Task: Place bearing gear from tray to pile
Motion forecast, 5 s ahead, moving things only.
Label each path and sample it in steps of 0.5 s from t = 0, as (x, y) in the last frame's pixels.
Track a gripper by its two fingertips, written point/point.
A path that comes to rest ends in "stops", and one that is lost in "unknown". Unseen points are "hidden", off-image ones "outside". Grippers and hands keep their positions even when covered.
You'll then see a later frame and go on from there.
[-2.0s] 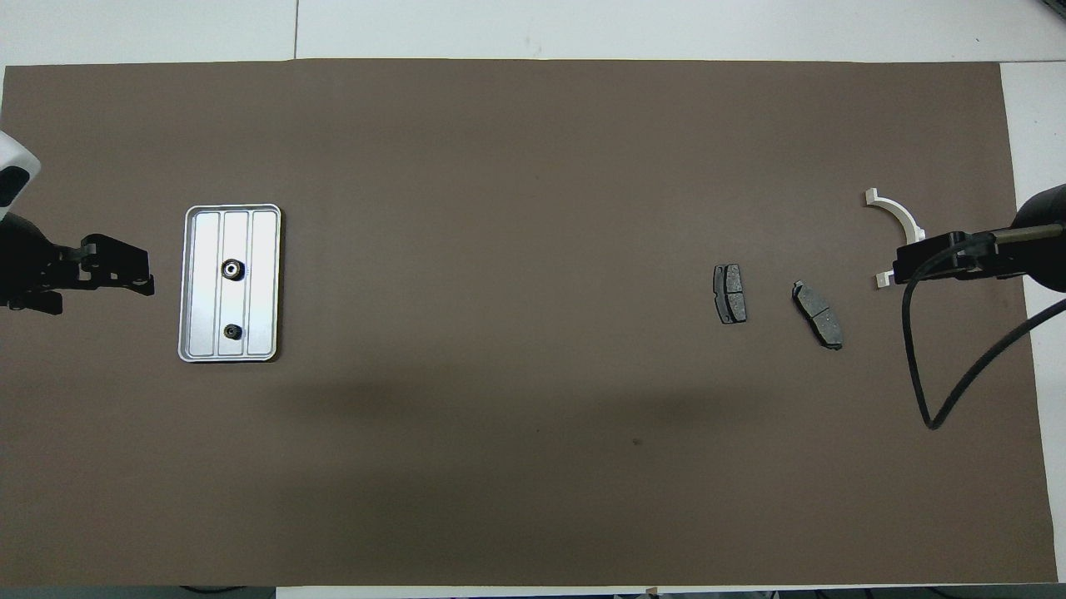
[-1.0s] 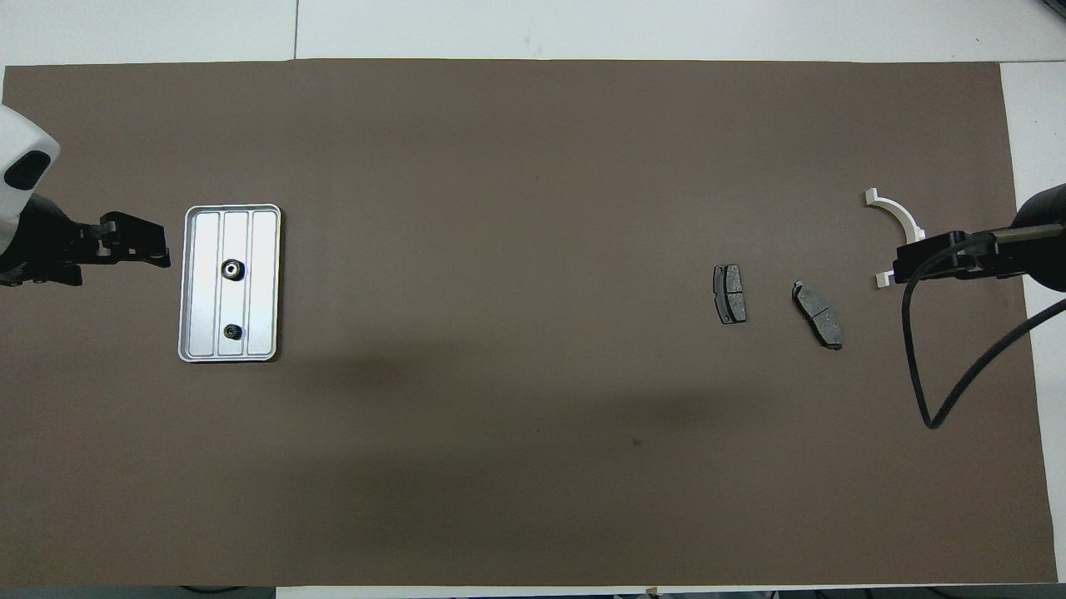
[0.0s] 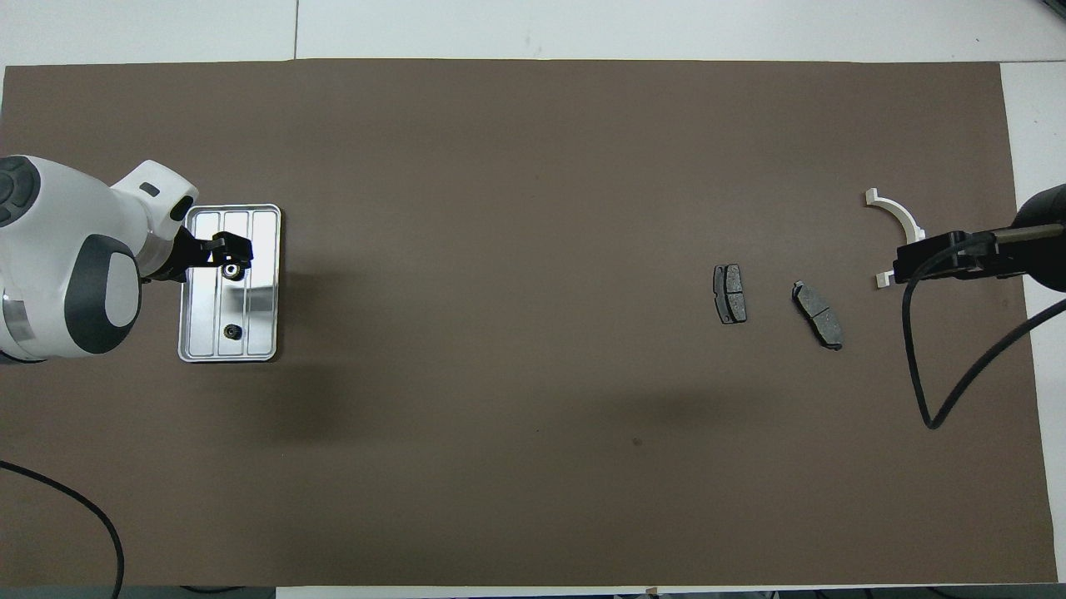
large black bearing gear: (233, 268) (233, 268) (233, 265) (303, 233) (413, 264) (446, 273) (446, 273) (446, 273) hidden hidden hidden
robot's left gripper: (246, 263)/(187, 277) (248, 264)/(202, 275) (236, 262)/(215, 267) (323, 223)/(302, 235) (454, 252)/(434, 263) (454, 260)/(426, 276) (340, 265)/(282, 285) (226, 312)/(178, 320) (235, 320)/(199, 326) (240, 323)/(204, 329) (239, 325)/(209, 330)
robot's right gripper: (999, 266)/(903, 270) (1000, 266)/(904, 270) (1000, 266)/(904, 270) (1000, 266)/(904, 270) (995, 263)/(900, 268) (886, 248)/(805, 250) (744, 249)/(675, 238) (606, 260)/(541, 244) (510, 276)/(452, 258) (486, 279)/(431, 265) (474, 283)/(420, 270)

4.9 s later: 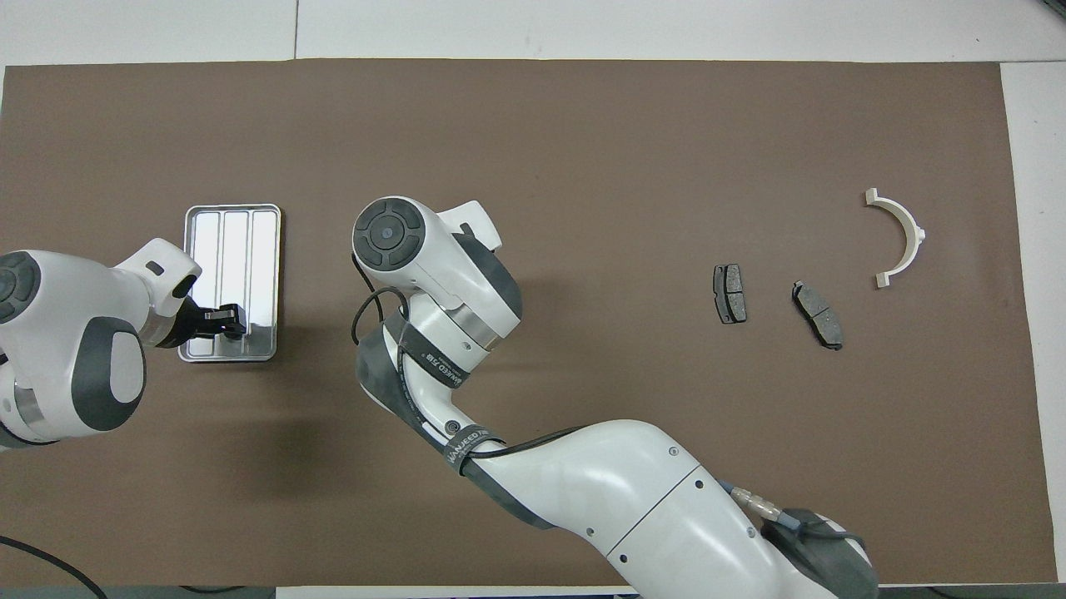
small black bearing gear: (232, 331) (232, 331) (234, 332) (226, 327) (206, 302) (301, 264) hidden hidden (446, 275) stops
robot's left gripper: (238, 324)/(209, 330) (241, 325)/(211, 330) (244, 327)/(220, 331) (231, 321)/(217, 324) (223, 293)/(208, 297) (357, 253)/(342, 260) (454, 267)/(441, 273) (455, 266)/(427, 280) (292, 229)/(229, 256) (154, 273)/(76, 296) (135, 281)/(56, 300)
robot's right gripper: (476, 283)/(421, 270) (474, 280)/(420, 266) (471, 279)/(426, 268) (457, 273)/(436, 268) (500, 259)/(479, 255) (698, 175)/(671, 176) (798, 166)/(775, 169) (813, 190)/(792, 194) (812, 193)/(789, 197) (740, 201)/(675, 205) (549, 278)/(483, 265)

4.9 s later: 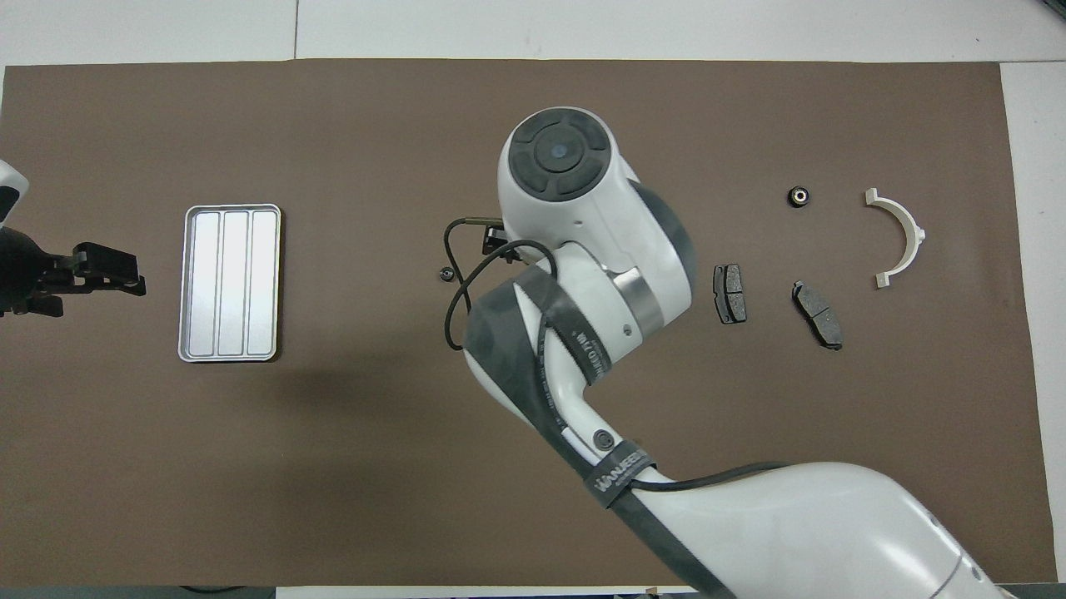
robot's left gripper: (134, 284)/(55, 305) (154, 274)/(76, 290) (120, 279)/(34, 296) (151, 283)/(63, 294) stops
robot's right gripper: (578, 266)/(510, 256) (478, 298)/(420, 282) (480, 290)/(426, 276) (478, 284)/(429, 270) (476, 287)/(431, 274) (458, 281)/(445, 278) (498, 258)/(485, 256) (684, 166)/(669, 168) (732, 185)/(719, 188) (744, 188)/(710, 194) (791, 181)/(727, 192)

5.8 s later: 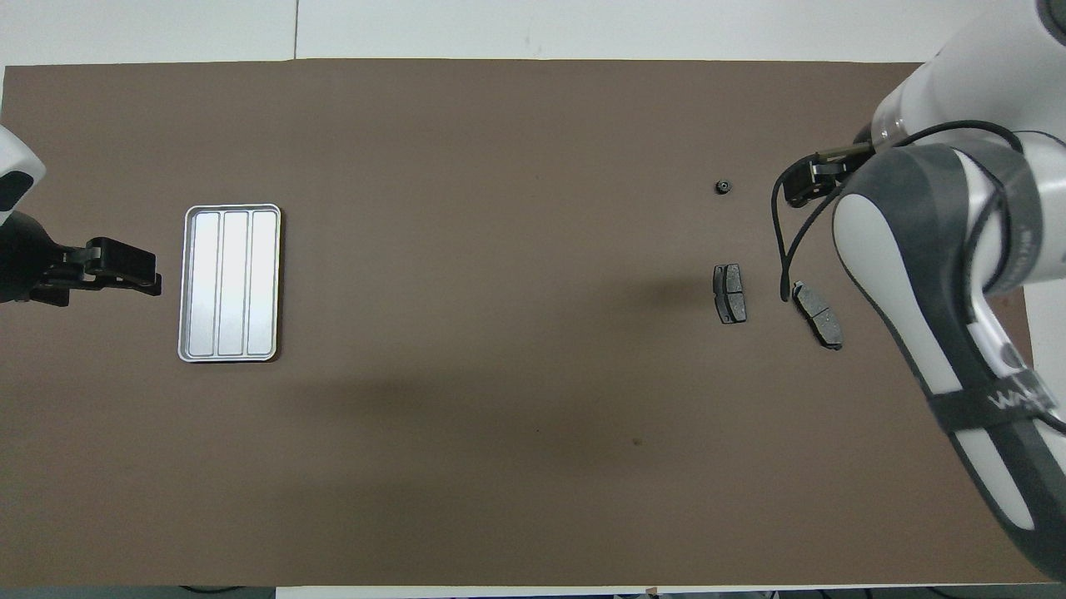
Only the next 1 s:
robot's right gripper: (877, 188)/(798, 197) (970, 296)/(873, 304) (968, 298)/(871, 305)

